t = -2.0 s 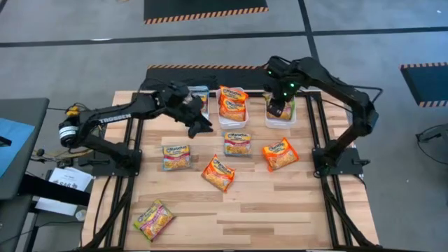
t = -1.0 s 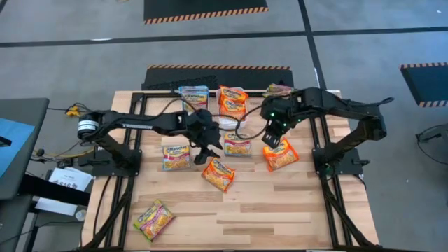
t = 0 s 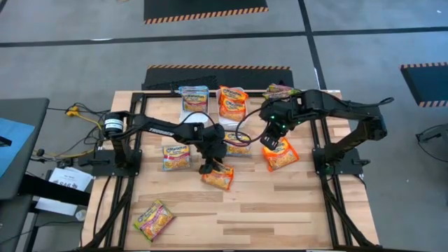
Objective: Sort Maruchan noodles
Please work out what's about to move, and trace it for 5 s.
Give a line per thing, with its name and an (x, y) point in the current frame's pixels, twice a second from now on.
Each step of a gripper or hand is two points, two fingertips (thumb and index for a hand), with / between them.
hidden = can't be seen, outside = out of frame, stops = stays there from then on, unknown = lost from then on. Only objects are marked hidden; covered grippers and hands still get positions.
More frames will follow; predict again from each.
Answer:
orange noodle packet: (218, 176) (218, 176) (221, 163) (228, 131) (232, 110) stops
robot's left gripper: (223, 164)/(220, 170) (219, 173)/(219, 173) (224, 169)/(224, 169) (232, 137)/(232, 137) (232, 101)/(232, 101) (225, 104)/(225, 104) (220, 112)/(220, 112) (222, 114)/(222, 114) (225, 120)/(225, 120) (224, 114)/(224, 114) (219, 109)/(219, 109)
robot's right gripper: (265, 136)/(269, 129) (264, 134)/(269, 127) (265, 130)/(269, 123) (266, 117)/(272, 110) (271, 103)/(277, 96) (275, 96)/(281, 89) (273, 94)/(279, 87) stops

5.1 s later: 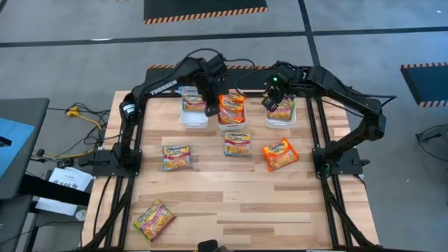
blue noodle packet: (237, 144) (237, 144) (237, 144) (237, 144) (237, 144) (237, 144) (237, 144) (237, 144) (232, 144) (229, 147) (224, 153)
robot's left gripper: (219, 108)/(219, 108) (210, 110)/(210, 110) (198, 119)/(198, 119) (183, 131)/(183, 131) (178, 133)/(178, 133) (178, 134)/(178, 134) (177, 135)/(177, 135) (176, 135)/(176, 135) (176, 135)/(176, 135) (175, 135)/(175, 135) (171, 137)/(172, 140)
robot's right gripper: (270, 93)/(276, 87) (269, 103)/(274, 97) (268, 122)/(274, 117) (257, 143)/(262, 139) (254, 156)/(258, 155) (256, 148)/(259, 147) (246, 146)/(251, 143) (243, 142)/(251, 143) (238, 145)/(246, 146) (239, 149)/(241, 149) (233, 153)/(233, 153)

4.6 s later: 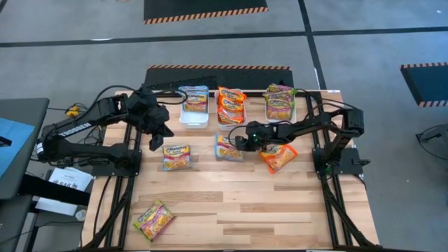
blue noodle packet: (229, 148) (219, 155) (207, 158) (207, 146) (211, 147) (213, 148) (213, 150) (213, 150) (214, 149) (213, 142) (201, 112)
robot's left gripper: (174, 135)/(174, 135) (171, 135)/(172, 140) (180, 125)/(182, 131) (191, 130)/(193, 134) (200, 137)/(202, 140) (205, 143)/(207, 146) (209, 147)/(210, 151) (209, 149)/(210, 150) (208, 149)/(208, 149) (207, 142)/(207, 142) (195, 118)/(195, 118)
robot's right gripper: (239, 150)/(240, 150) (229, 155)/(230, 155) (217, 156)/(217, 156) (220, 139)/(221, 139) (224, 140)/(224, 140) (225, 140)/(225, 140) (224, 140)/(224, 140) (222, 143)/(222, 143) (221, 144)/(223, 140) (219, 139)/(224, 133) (226, 117)/(230, 111)

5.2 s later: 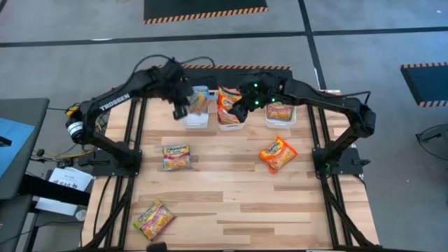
blue noodle packet: (197, 102) (193, 85) (191, 80) (193, 93) (195, 98) (195, 100) (195, 103) (195, 107) stops
human hand: outside outside (137, 248)/(136, 240) (151, 245)/(154, 236) (159, 243)/(163, 233) (161, 241)/(166, 231) outside outside outside outside outside
robot's left gripper: (189, 104)/(190, 104) (178, 77)/(179, 78) (177, 77)/(177, 78) (183, 88)/(183, 89) (185, 94)/(185, 95) (189, 96)/(189, 97) (189, 92)/(188, 97) (192, 84)/(193, 89) (199, 107)/(200, 111) (199, 132)/(199, 136) (194, 150)/(193, 154)
robot's right gripper: (227, 113)/(232, 107) (232, 101)/(237, 95) (239, 97)/(244, 91) (243, 102)/(248, 95) (242, 103)/(248, 97) (242, 103)/(248, 97) (243, 104)/(248, 97) (246, 107)/(251, 101) (268, 129)/(273, 121) (279, 152)/(284, 144) (282, 163)/(286, 155)

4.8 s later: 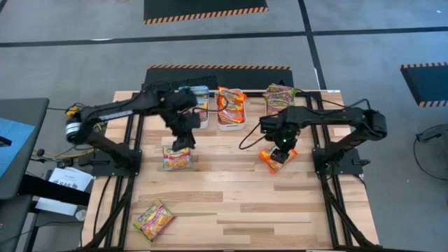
orange noodle packet: (278, 155) (278, 155) (278, 155) (278, 155) (278, 155) (277, 155) (274, 155) (270, 157) (257, 146) (239, 125) (230, 94)
robot's left gripper: (195, 143)/(195, 147) (190, 160)/(189, 164) (190, 161)/(190, 165) (192, 152)/(193, 157) (194, 150)/(195, 154) (194, 150)/(195, 154) (194, 150)/(195, 154) (194, 150)/(195, 155) (186, 139)/(187, 144) (177, 115)/(179, 120) (175, 109)/(178, 113)
robot's right gripper: (282, 161)/(287, 153) (276, 164)/(278, 155) (279, 159)/(276, 149) (279, 148)/(276, 139) (278, 150)/(276, 142) (272, 152)/(270, 144) (271, 150)/(271, 149) (270, 152)/(270, 152) (261, 148)/(261, 148) (242, 125)/(242, 125) (237, 88)/(237, 88)

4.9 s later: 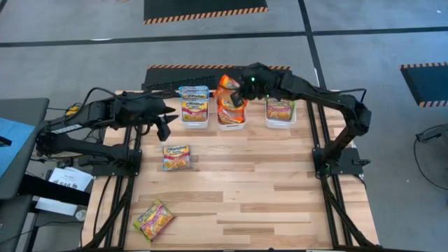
orange noodle packet: (230, 91) (231, 104) (230, 105) (230, 105) (230, 106) (230, 107) (231, 109) stops
robot's left gripper: (176, 110)/(178, 115) (172, 103)/(175, 107) (171, 102)/(174, 107) (171, 103)/(174, 108) (171, 103)/(174, 108) (171, 103)/(174, 108) (172, 104)/(175, 108) (172, 104)/(174, 108) (171, 104)/(174, 109) (170, 109)/(173, 114) (166, 120)/(168, 124)
robot's right gripper: (236, 91)/(236, 91) (233, 100)/(233, 100) (232, 109)/(232, 109) (232, 113)/(233, 113) (227, 105)/(232, 100) (213, 101)/(217, 96) (215, 108)/(219, 104) (221, 113)/(224, 110) (215, 110)/(218, 106) (217, 104)/(220, 100) (236, 112)/(239, 107)

